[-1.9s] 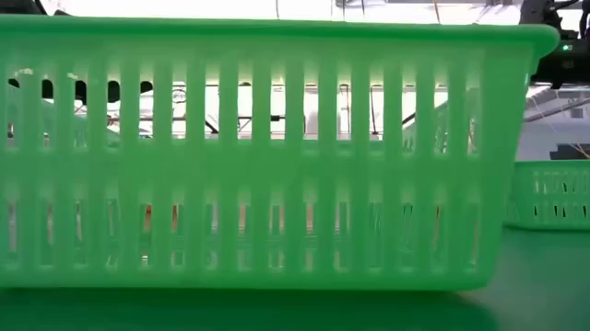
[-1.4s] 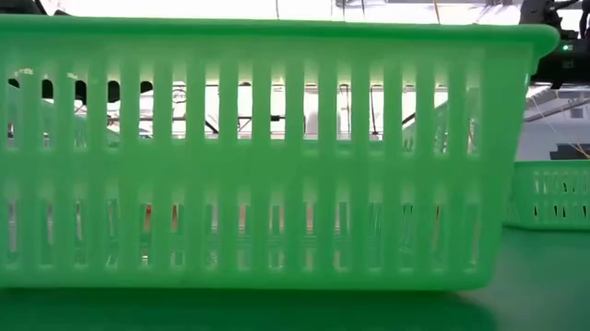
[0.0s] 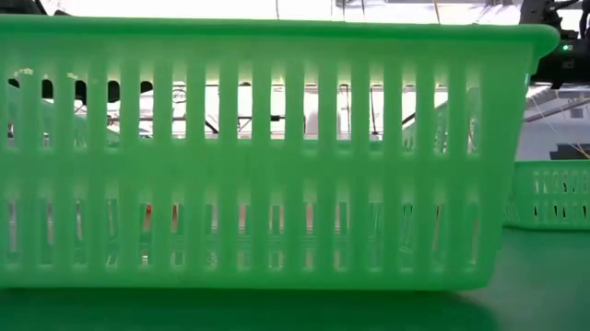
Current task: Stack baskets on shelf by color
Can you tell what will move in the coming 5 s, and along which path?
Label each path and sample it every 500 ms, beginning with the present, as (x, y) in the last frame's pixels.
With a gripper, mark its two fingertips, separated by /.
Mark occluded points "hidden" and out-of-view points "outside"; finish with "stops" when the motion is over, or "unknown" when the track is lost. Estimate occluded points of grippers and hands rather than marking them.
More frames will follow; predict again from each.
left gripper: (153, 86)/(136, 99) (153, 86)/(136, 99) (153, 86)/(136, 99) (135, 90)/(116, 103) (132, 71)/(103, 79) (130, 56)/(92, 60) (133, 61)/(92, 62) stops
right gripper: (493, 78)/(507, 87) (493, 78)/(507, 87) (493, 78)/(507, 87) (498, 78)/(514, 85) (467, 73)/(490, 77) (444, 74)/(473, 76) (450, 97)/(490, 97) (455, 156)/(497, 156) (464, 192)/(505, 188) (462, 190)/(500, 189) (467, 190)/(492, 190)

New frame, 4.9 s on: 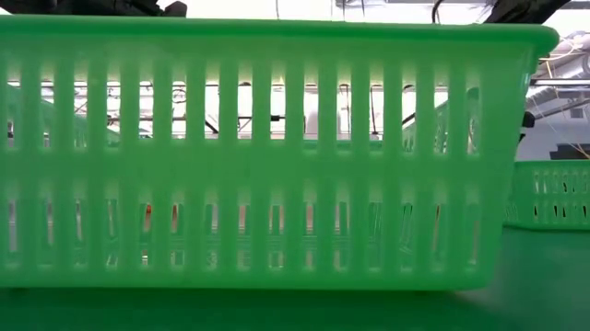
small orange basket: (456, 213) (456, 213) (456, 213) (470, 141) (406, 87) hidden hidden hidden hidden hidden hidden
right gripper: (466, 188)/(493, 188) (474, 197)/(487, 197) (477, 200)/(487, 200) (479, 130)/(488, 130) (411, 78)/(420, 78) (384, 118)/(396, 118) (369, 152)/(386, 152) (364, 137)/(387, 135) (338, 125)/(366, 125) (335, 135)/(370, 135) (357, 148)/(391, 148)

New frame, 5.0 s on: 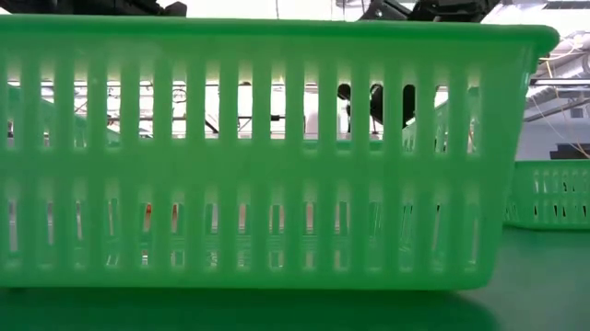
small orange basket: hidden hidden hidden hidden hidden (347, 121) (358, 135) (361, 152) hidden hidden hidden
right gripper: (358, 147)/(392, 147) (354, 162)/(378, 162) (351, 176)/(364, 176) (347, 158)/(357, 158) (343, 130)/(351, 130) (343, 111)/(350, 111) (360, 125)/(371, 125) (363, 143)/(374, 143) (357, 135)/(373, 135) (365, 124)/(385, 124) (377, 111)/(401, 111)

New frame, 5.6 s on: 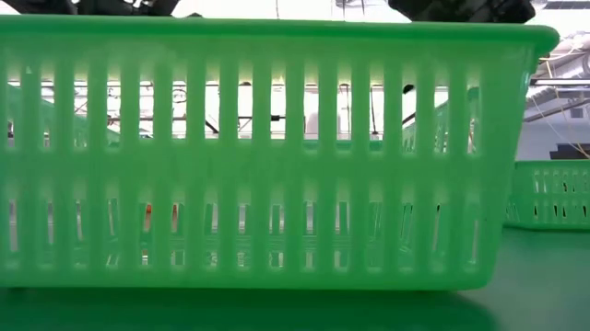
small orange basket: (159, 215) (159, 215) (159, 215) (159, 215) (159, 215) (159, 215) (156, 215) (153, 215) (149, 200) (138, 127) (170, 93)
left gripper: (134, 64)/(97, 64) (145, 65)/(115, 65) (156, 109)/(129, 105) (167, 167)/(131, 166) (163, 192)/(122, 192) (154, 193)/(116, 193) (148, 196)/(120, 196) (144, 199)/(126, 199) (139, 188)/(129, 188) (131, 116)/(121, 116) (159, 74)/(150, 74)
right gripper: (392, 97)/(419, 97) (367, 73)/(398, 73) (326, 67)/(359, 67) (318, 65)/(350, 65) (318, 64)/(350, 64) (318, 64)/(350, 64) (317, 65)/(349, 65) (315, 66)/(347, 66) (315, 66)/(348, 66) (325, 65)/(358, 65) (324, 60)/(356, 60)

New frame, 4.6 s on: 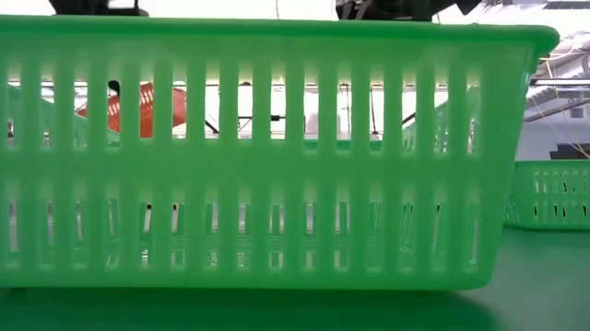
small orange basket: (136, 112) (183, 93) (242, 94) (276, 95) (302, 92) (341, 93) (365, 142) hidden hidden hidden hidden
left gripper: (129, 101)/(120, 101) (171, 74)/(161, 74) (224, 70)/(215, 70) (256, 72)/(247, 72) (272, 69)/(258, 69) (275, 61)/(241, 61) (230, 66)/(194, 66) stops
right gripper: (327, 64)/(360, 64) (321, 57)/(353, 57) (311, 49)/(343, 49) (320, 65)/(349, 65) (335, 75)/(347, 75) (360, 82)/(370, 82) (383, 134)/(393, 134) (383, 149)/(395, 149) (380, 149)/(404, 149) (388, 140)/(415, 140) (385, 154)/(405, 154)

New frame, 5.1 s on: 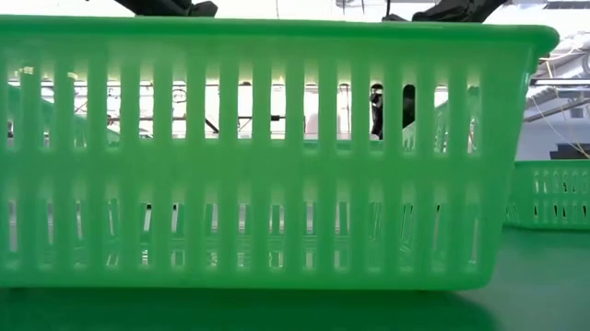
green slotted basket: (551, 195) (551, 195) (551, 195) (551, 195) (551, 195) (551, 195) (551, 195) (551, 195) (550, 195) (544, 195) (538, 195)
right gripper: (383, 158)/(402, 158) (383, 168)/(398, 168) (383, 170)/(396, 170) (383, 167)/(396, 167) (379, 161)/(397, 161) (367, 143)/(393, 143) outside (570, 124)/(521, 115) outside (579, 177)/(587, 176) (570, 179)/(580, 179)

